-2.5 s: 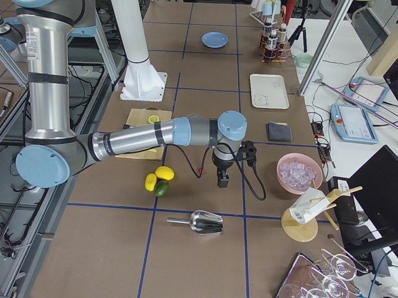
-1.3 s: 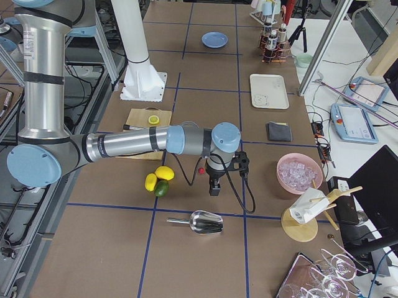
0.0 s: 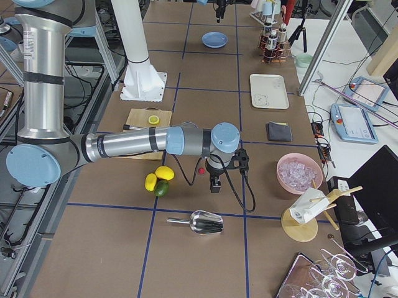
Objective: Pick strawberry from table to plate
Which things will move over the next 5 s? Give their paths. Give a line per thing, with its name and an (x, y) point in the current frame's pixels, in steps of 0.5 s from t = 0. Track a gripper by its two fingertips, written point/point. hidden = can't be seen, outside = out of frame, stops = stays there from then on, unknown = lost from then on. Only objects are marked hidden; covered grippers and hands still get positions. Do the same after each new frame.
blue plate: (215, 40) (215, 40) (215, 40) (215, 40) (215, 40) (217, 44) (218, 52) (214, 65) (210, 78) (208, 88) (208, 88)
robot's left gripper: (221, 20)/(217, 24) (220, 30)/(216, 34) (218, 34)/(216, 37) (217, 36)/(217, 37) (217, 35)/(217, 35) (221, 35)/(220, 35) (215, 53)/(215, 53) (209, 74)/(209, 74) (207, 81)/(207, 81) stops

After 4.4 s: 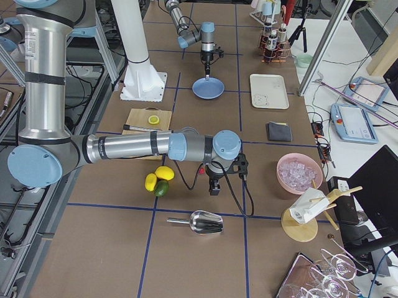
robot's left gripper: (207, 81)/(207, 81) (206, 81)/(206, 81) (207, 80)/(207, 80) (210, 72)/(210, 74) (212, 65)/(213, 67) (213, 64)/(213, 66) (213, 64)/(213, 65) (213, 64)/(213, 65) (213, 64)/(213, 65) (211, 60)/(211, 60) (212, 50)/(212, 51)
robot's right gripper: (210, 169)/(211, 190) (210, 169)/(211, 190) (210, 169)/(211, 190) (210, 161)/(212, 181) (212, 156)/(212, 173) (206, 158)/(206, 174) (201, 164)/(201, 179) (202, 166)/(202, 175) (202, 163)/(203, 169) (210, 141)/(209, 147) (213, 105)/(211, 110)

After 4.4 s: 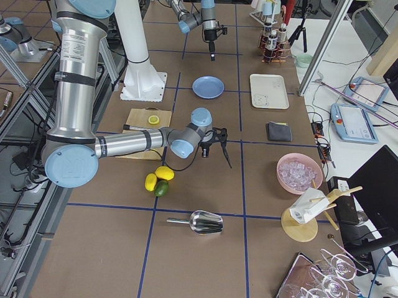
robot's left gripper: (212, 62)/(212, 63) (211, 53)/(211, 53) (215, 39)/(214, 41) (217, 29)/(215, 32) (217, 29)/(215, 32) (218, 29)/(215, 32) (218, 29)/(216, 32) (220, 24)/(217, 28) (226, 11)/(221, 15) (230, 1)/(224, 6) outside
robot's right gripper: (207, 150)/(207, 155) (213, 114)/(212, 119) (211, 85)/(209, 89) (213, 81)/(210, 85) (210, 85)/(207, 89) (209, 87)/(207, 90) (213, 83)/(206, 92) (214, 84)/(207, 94) (217, 99)/(210, 111) (220, 125)/(216, 141) (202, 161)/(201, 181)

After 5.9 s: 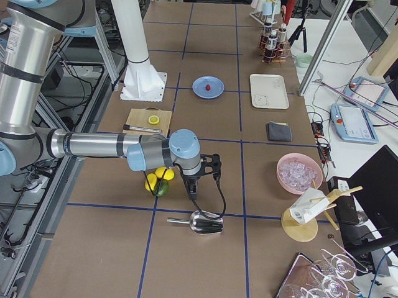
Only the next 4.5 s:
robot's left gripper: outside/(221, 1) outside/(220, 1) outside/(218, 2) outside/(219, 2) outside/(218, 3) outside/(215, 3) outside outside stops
robot's right gripper: (194, 174)/(194, 195) (192, 177)/(192, 199) (196, 178)/(196, 199) (198, 175)/(198, 196) (200, 171)/(201, 192) (201, 169)/(203, 189) (198, 168)/(201, 188) (196, 170)/(201, 190) (193, 174)/(195, 194) (196, 173)/(194, 194)

